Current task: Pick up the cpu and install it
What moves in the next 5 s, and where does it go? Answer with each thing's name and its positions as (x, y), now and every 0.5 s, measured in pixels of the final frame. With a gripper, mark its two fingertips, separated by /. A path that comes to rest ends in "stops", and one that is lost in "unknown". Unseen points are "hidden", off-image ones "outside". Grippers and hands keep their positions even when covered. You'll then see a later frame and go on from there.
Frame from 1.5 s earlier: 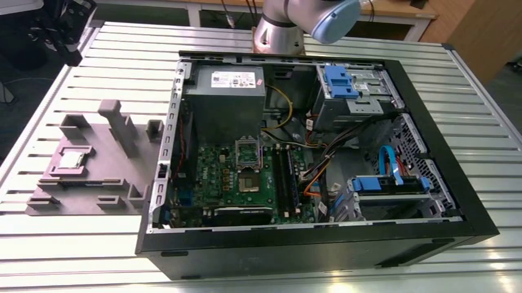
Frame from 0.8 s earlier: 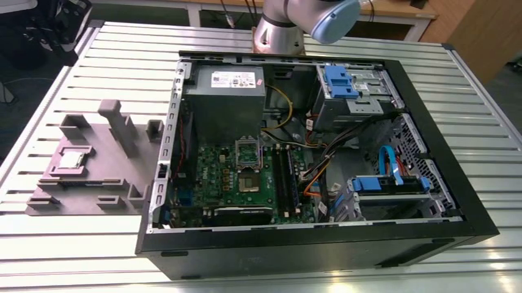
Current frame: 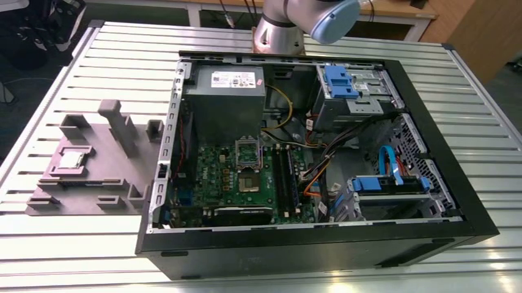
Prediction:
gripper: (67, 70)/(67, 70) (64, 70)/(64, 70) (61, 70)/(60, 70) (58, 70)/(58, 70) (56, 70)/(56, 70) (56, 70)/(56, 70) (56, 70)/(56, 70) (58, 74)/(57, 74) (59, 79)/(59, 79) stops

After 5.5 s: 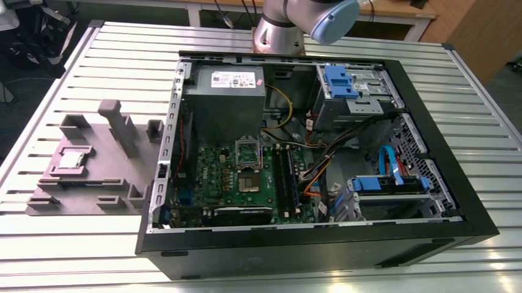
gripper: (60, 83)/(60, 83) (61, 84)/(61, 84) (62, 87)/(62, 87) (62, 89)/(62, 89) (62, 91)/(62, 91) (63, 95)/(63, 95) (65, 99)/(65, 99) (65, 102)/(64, 102) (62, 107)/(62, 107) (59, 113)/(59, 113) (57, 122)/(57, 122)

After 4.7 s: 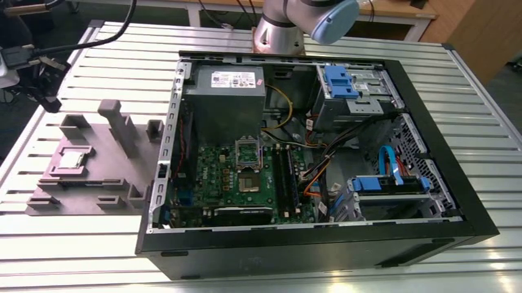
gripper: (58, 117)/(58, 117) (57, 125)/(57, 125) (57, 129)/(57, 129) (58, 130)/(58, 130) (59, 136)/(59, 136) (60, 142)/(60, 142) (62, 145)/(61, 145) stops

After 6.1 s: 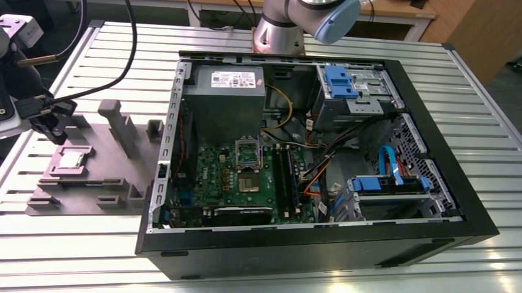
gripper: (65, 148)/(65, 148) (66, 150)/(66, 150) (66, 153)/(66, 153) (68, 156)/(67, 156) (69, 159)/(69, 159) (70, 160)/(70, 160) (70, 160)/(70, 160) (75, 160)/(64, 160) (80, 160)/(59, 159) (82, 161)/(58, 160) (84, 163)/(60, 162)

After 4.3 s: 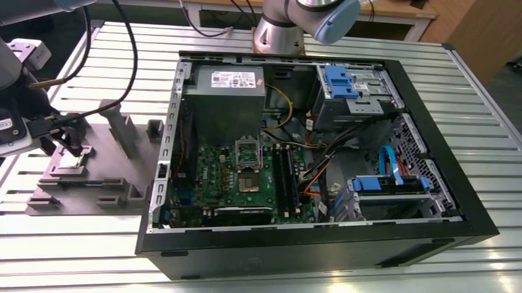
gripper: (81, 160)/(57, 159) (83, 162)/(59, 161) (84, 163)/(60, 162) (85, 163)/(59, 162) (86, 163)/(59, 162) (88, 164)/(61, 163) stops

